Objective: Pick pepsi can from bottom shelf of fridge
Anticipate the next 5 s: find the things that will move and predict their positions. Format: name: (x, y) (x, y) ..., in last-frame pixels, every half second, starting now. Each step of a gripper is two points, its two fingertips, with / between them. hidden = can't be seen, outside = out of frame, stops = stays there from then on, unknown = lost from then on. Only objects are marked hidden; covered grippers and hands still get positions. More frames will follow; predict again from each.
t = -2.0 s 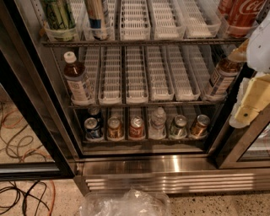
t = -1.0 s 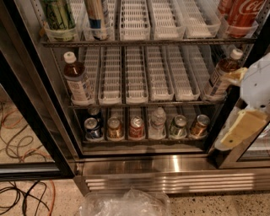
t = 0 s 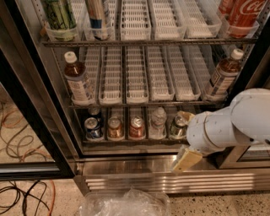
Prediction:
robot gripper: (178, 112)/(173, 171) (174, 116)/(168, 173) (164, 127)/(150, 183) (149, 141)/(129, 194) (131, 154)/(109, 206) (130, 156)/(107, 206) (130, 158)/(105, 206) (128, 156)/(103, 203) (125, 153)/(100, 197) (121, 149)/(97, 193) (118, 149)/(94, 193)

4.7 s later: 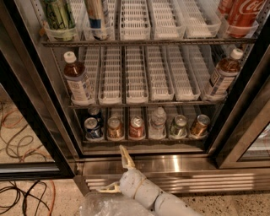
robot gripper: (121, 146)/(97, 190) (117, 150)/(93, 195) (117, 146)/(87, 187) (118, 138)/(80, 173) (119, 136)/(77, 168) (120, 137)/(77, 168) (120, 135)/(78, 165) (119, 134)/(81, 163) (116, 134)/(82, 160) (111, 133)/(82, 156) (105, 132)/(76, 154)

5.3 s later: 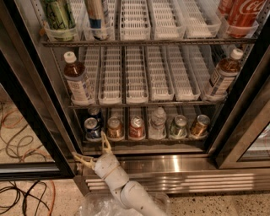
robot gripper: (103, 131)/(73, 153) (100, 132)/(76, 147) (99, 132)/(75, 146) (100, 132)/(74, 147) (101, 131)/(74, 145) (102, 129)/(76, 141) (103, 127)/(78, 137) (102, 127)/(76, 137) (102, 124)/(78, 134) (103, 123)/(80, 132) (104, 123)/(81, 132)

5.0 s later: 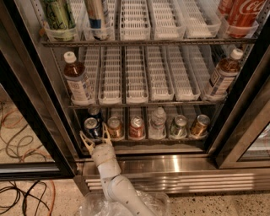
blue Pepsi can: (93, 129) (93, 129) (93, 129) (93, 127) (93, 128) (92, 129) (92, 130) (93, 132) (92, 132) (87, 128) (86, 127)
robot gripper: (104, 123)/(81, 132) (102, 124)/(84, 130) (102, 124)/(84, 130) (102, 122)/(83, 129) (101, 122)/(83, 130) (101, 122)/(82, 131) (100, 123)/(82, 133) (100, 125)/(82, 137) (98, 124)/(81, 137) (94, 120)/(76, 133) (92, 119)/(74, 132)

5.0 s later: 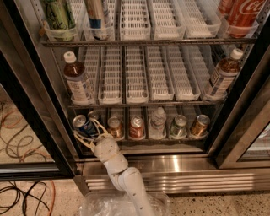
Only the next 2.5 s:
blue Pepsi can: (86, 127) (91, 133) (96, 139) (94, 140) (93, 146) (93, 149)
blue Pepsi can: (95, 121) (94, 124) (94, 128) stops
robot gripper: (92, 119)/(74, 132) (97, 124)/(80, 138) (102, 130)/(86, 144) (99, 132)/(83, 146) (99, 138)/(82, 154) (98, 140)/(81, 157)

